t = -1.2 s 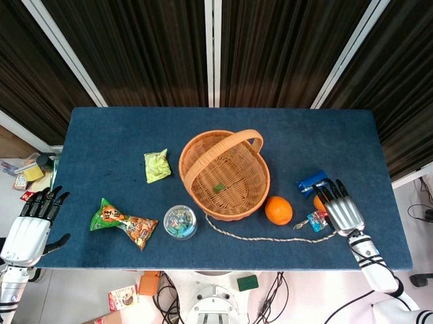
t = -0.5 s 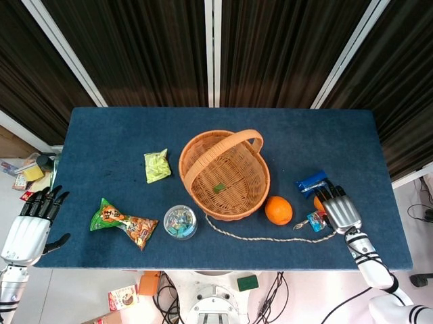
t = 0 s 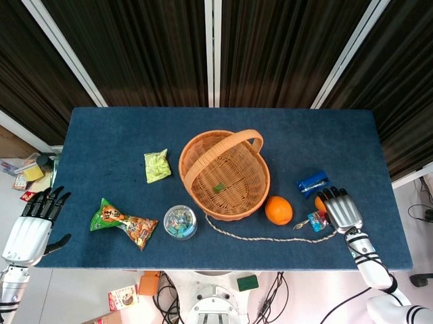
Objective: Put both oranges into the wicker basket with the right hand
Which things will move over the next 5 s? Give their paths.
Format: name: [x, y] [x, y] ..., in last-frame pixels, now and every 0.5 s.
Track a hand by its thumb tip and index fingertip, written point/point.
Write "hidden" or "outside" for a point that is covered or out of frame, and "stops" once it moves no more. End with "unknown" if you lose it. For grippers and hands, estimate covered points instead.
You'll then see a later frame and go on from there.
small orange: [324, 203] [321, 197] [285, 194] [249, 188] [229, 169] [224, 158] stops
right robot hand: [325, 213]/[318, 192] [322, 208]/[315, 186] [287, 205]/[277, 184] [250, 199]/[240, 179] [239, 194]/[225, 169] [268, 203]/[253, 178] [298, 220]/[283, 191] [298, 229]/[283, 197] [289, 229]/[276, 198] [282, 226]/[271, 196] [283, 222]/[273, 194]

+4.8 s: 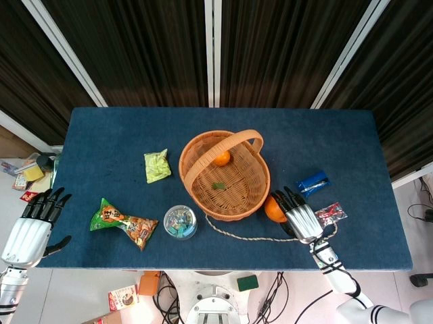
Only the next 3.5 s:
large orange: [277, 208] [283, 207] [289, 198] [253, 190] [228, 183] [224, 187] stops
right robot hand: [281, 222]/[271, 193] [286, 221]/[277, 196] [293, 215]/[285, 187] [259, 205]/[246, 179] [233, 196]/[219, 172] [225, 193]/[210, 168] [253, 190]/[236, 159] [325, 204]/[319, 166]

